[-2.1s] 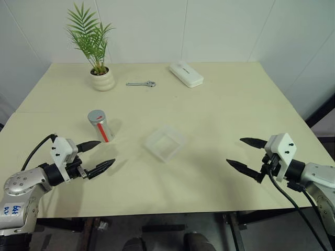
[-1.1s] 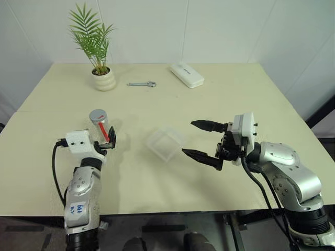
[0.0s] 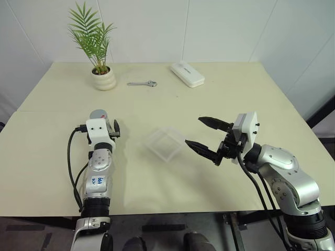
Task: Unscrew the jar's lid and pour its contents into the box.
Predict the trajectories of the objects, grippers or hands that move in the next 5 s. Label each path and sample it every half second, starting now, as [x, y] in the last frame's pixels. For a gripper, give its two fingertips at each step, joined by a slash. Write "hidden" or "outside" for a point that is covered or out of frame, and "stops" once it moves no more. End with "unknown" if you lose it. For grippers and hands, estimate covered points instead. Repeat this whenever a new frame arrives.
silver jar with red stripe: [103, 127] [112, 118] [126, 118] [150, 131] [152, 132] [158, 136] [155, 135] [144, 130] stops
grey lid with red mark: [97, 116] [107, 108] [122, 106] [148, 117] [150, 118] [156, 122] [153, 122] [142, 116] stops
left gripper: [90, 121]/[115, 119] [104, 112]/[122, 114] [124, 110]/[137, 117] [157, 123]/[160, 136] [159, 124]/[163, 137] [165, 128]/[168, 143] [162, 128]/[165, 144] [152, 122]/[156, 137] stops
right gripper: [198, 119]/[185, 141] [198, 109]/[182, 127] [184, 102]/[168, 119] [152, 105]/[136, 122] [149, 108]/[139, 122] [151, 111]/[148, 129] [157, 108]/[157, 131] [155, 97]/[149, 122] [146, 97]/[135, 121] [154, 96]/[143, 118] [189, 88]/[180, 104]

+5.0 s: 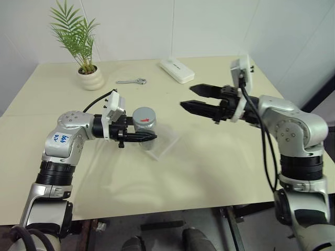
right gripper: [189, 88]/[180, 104] [147, 103]/[135, 122] [150, 101]/[139, 119] [176, 95]/[169, 113] [162, 111]/[164, 138] [144, 105]/[143, 128] [141, 102]/[140, 124] [146, 98]/[144, 118] [158, 93]/[154, 111] [140, 100]/[136, 119] [138, 103]/[132, 122]

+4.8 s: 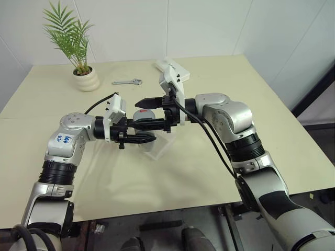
silver jar with red stripe: [145, 132] [145, 132] [144, 131] [144, 132] [144, 132] [143, 131] [138, 128] [136, 120] [138, 113] [146, 103] [155, 101]
grey lid with red mark: [144, 118] [143, 117] [143, 117] [143, 117] [143, 117] [144, 71] [207, 103] [224, 132] [222, 138] [225, 139] [228, 140]
left gripper: [153, 124]/[157, 139] [153, 124]/[156, 138] [153, 123]/[156, 137] [152, 123]/[156, 137] [152, 124]/[155, 138] [151, 124]/[155, 137] [146, 121]/[150, 134] [144, 113]/[148, 125] [144, 106]/[150, 117] [146, 98]/[157, 101] [152, 100]/[165, 97]
right gripper: [135, 105]/[128, 124] [144, 100]/[138, 119] [152, 97]/[148, 116] [144, 102]/[139, 120] [138, 106]/[134, 123] [137, 64]/[132, 70] [205, 96]/[196, 102] [225, 122]/[215, 130] [224, 113]/[210, 125] [212, 123]/[200, 138] [202, 130]/[191, 148]

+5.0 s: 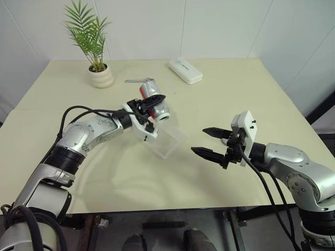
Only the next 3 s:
silver jar with red stripe: [155, 101] [158, 118] [138, 92] [101, 103] [87, 112] [78, 114] [79, 114]
left gripper: [152, 100]/[165, 97] [161, 112]/[169, 116] [134, 92]/[143, 83] [94, 99]/[109, 98] [79, 107]/[97, 109] [63, 118]/[86, 122] [73, 128]/[90, 143]
right gripper: [202, 130]/[191, 148] [203, 124]/[190, 140] [204, 128]/[191, 143] [207, 130]/[196, 148] [208, 130]/[197, 149] [208, 130]/[196, 149] [216, 132]/[206, 153]

